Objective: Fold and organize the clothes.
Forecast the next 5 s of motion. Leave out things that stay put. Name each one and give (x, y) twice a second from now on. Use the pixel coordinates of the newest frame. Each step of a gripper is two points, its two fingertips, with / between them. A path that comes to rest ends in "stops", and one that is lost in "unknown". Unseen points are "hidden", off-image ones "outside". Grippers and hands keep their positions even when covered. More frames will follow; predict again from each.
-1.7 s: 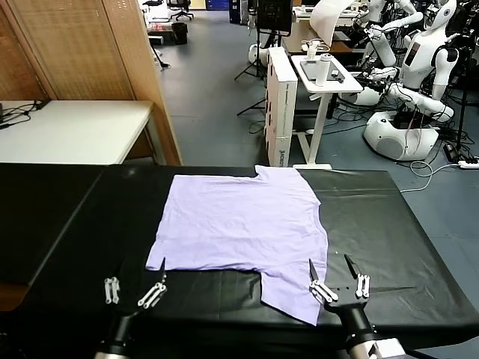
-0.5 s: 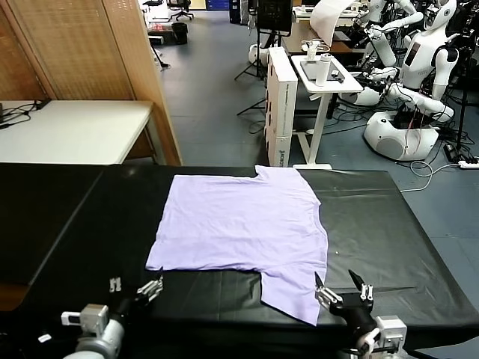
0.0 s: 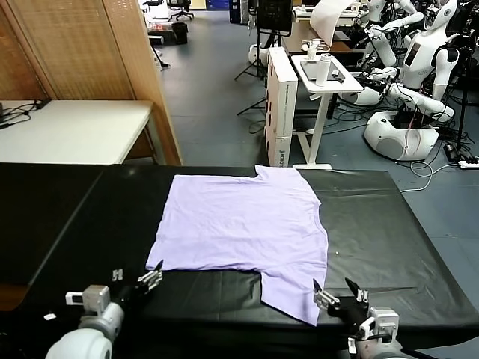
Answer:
lavender T-shirt: (249, 232) (249, 232) (249, 232) (247, 232) (248, 236) (249, 243) (249, 249) (248, 232) (247, 228) stops
robot's left gripper: (141, 265)/(170, 264) (143, 265)/(172, 265) (148, 264)/(171, 264) (151, 274)/(158, 274) (148, 272)/(153, 272) (154, 247)/(157, 247) (159, 232)/(162, 233) (158, 232)/(161, 232) (159, 230)/(161, 230) (152, 232)/(155, 232) (153, 247)/(156, 247)
robot's right gripper: (341, 279)/(308, 279) (329, 292)/(297, 292) (321, 297)/(296, 298) (308, 300)/(305, 300) (316, 297)/(313, 297) (322, 318)/(319, 318) (332, 279)/(329, 279) (336, 245)/(333, 245) (325, 232)/(322, 232) (315, 224)/(312, 223) (316, 223)/(308, 222)

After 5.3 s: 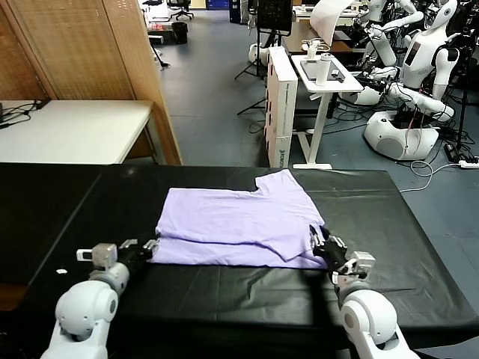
lavender T-shirt: (245, 226) (245, 226) (245, 226) (245, 226) (247, 231) (249, 241) (249, 248) (250, 252) stops
robot's left gripper: (143, 250)/(164, 250) (140, 253)/(170, 254) (143, 259)/(172, 260) (145, 263)/(158, 266) (150, 291)/(153, 292) (148, 302)/(150, 304) (132, 278)/(135, 279) (126, 235)/(149, 235) (130, 207)/(160, 209) (150, 207)/(176, 210) (158, 211)/(183, 214)
robot's right gripper: (333, 224)/(305, 222) (337, 251)/(307, 253) (332, 258)/(303, 262) (322, 260)/(312, 261) (321, 265)/(318, 266) (327, 280)/(324, 280) (333, 287)/(328, 288) (356, 279)/(322, 283) (362, 241)/(330, 237) (352, 197)/(324, 198) (320, 187)/(295, 192)

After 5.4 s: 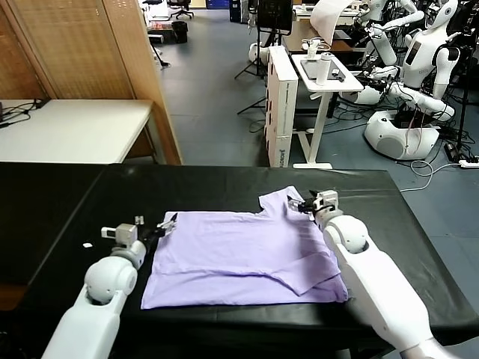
lavender T-shirt: (250, 256) (250, 256) (250, 256) (250, 256) (250, 256) (248, 258) (246, 263) (244, 268) (242, 272) stops
robot's left gripper: (161, 214)/(186, 216) (161, 214)/(186, 216) (168, 214)/(181, 215) (170, 213)/(173, 213) (165, 219)/(167, 219) (159, 234)/(161, 235) (160, 250)/(162, 250) (159, 258)/(162, 258) (159, 260)/(162, 260) (157, 258)/(160, 258) (155, 265)/(158, 265)
robot's right gripper: (309, 187)/(285, 193) (307, 188)/(284, 193) (304, 192)/(284, 197) (295, 195)/(293, 195) (295, 191)/(293, 191) (301, 195)/(299, 196) (308, 215)/(306, 215) (314, 227)/(311, 228) (316, 239)/(313, 239) (316, 248)/(313, 248) (316, 248)/(313, 249)

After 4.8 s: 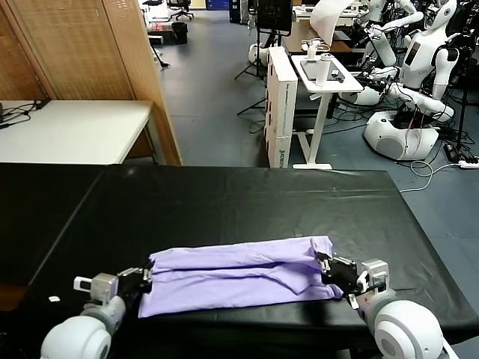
lavender T-shirt: (242, 275) (241, 276) (239, 277) (239, 277) (239, 277) (240, 277) (240, 277) (240, 276) (240, 275) (232, 274) (197, 265)
robot's left gripper: (156, 261)/(159, 261) (157, 265)/(159, 265) (149, 266)/(152, 267) (139, 282)/(169, 279) (148, 280)/(177, 276) (157, 276)/(171, 274) (164, 273)/(170, 272) (155, 274)/(183, 270) (153, 271)/(180, 268) (131, 247)/(135, 247) (131, 236)/(135, 237)
robot's right gripper: (315, 248)/(313, 249) (316, 251)/(314, 252) (316, 253)/(313, 254) (332, 247)/(302, 255) (334, 244)/(303, 251) (334, 245)/(303, 252) (335, 250)/(304, 256) (335, 252)/(304, 259) (336, 253)/(305, 260) (337, 253)/(306, 259) (343, 249)/(312, 255)

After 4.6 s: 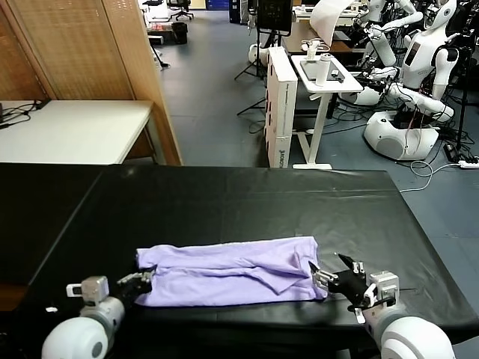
lavender T-shirt: (229, 273) (189, 263) (204, 262) (223, 263) (235, 263) (238, 263) (239, 266) stops
robot's left gripper: (123, 242)/(127, 243) (141, 235)/(145, 235) (190, 236)/(193, 237) (238, 242)/(241, 243) (260, 243)/(263, 245) (266, 252)/(269, 254) (273, 259)/(281, 264) (237, 230)/(266, 247) (212, 226)/(239, 239) (205, 231)/(231, 244) (205, 234)/(230, 246)
robot's right gripper: (338, 252)/(307, 258) (344, 250)/(312, 255) (349, 253)/(317, 257) (361, 256)/(327, 257) (373, 264)/(338, 263) (370, 268)/(335, 266) (368, 268)/(333, 267) (353, 264)/(320, 265) (321, 233)/(292, 237) (308, 233)/(281, 237) (303, 236)/(276, 241)

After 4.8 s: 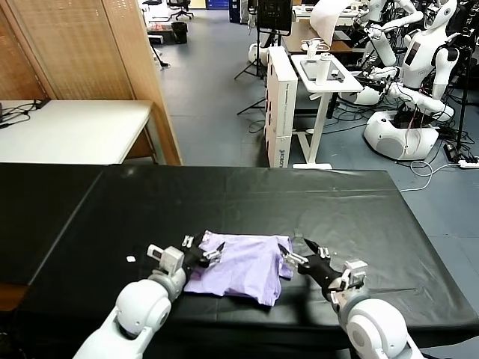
lavender T-shirt: (240, 267) (240, 267) (240, 267) (240, 267) (239, 266) (236, 264) (234, 262) stops
robot's left gripper: (204, 233)/(230, 245) (206, 236)/(230, 248) (212, 238)/(224, 243) (215, 238)/(220, 240) (206, 232)/(208, 233) (197, 234)/(200, 234) (197, 229)/(204, 230) (183, 242)/(211, 246) (188, 256)/(214, 255) (201, 259)/(226, 257) (197, 248)/(210, 247)
robot's right gripper: (305, 236)/(278, 240) (301, 237)/(274, 242) (297, 239)/(272, 243) (289, 239)/(277, 241) (283, 239)/(281, 239) (283, 234)/(281, 234) (283, 230)/(273, 232) (302, 227)/(275, 230) (316, 217)/(289, 217) (310, 224)/(281, 224) (312, 228)/(283, 227)

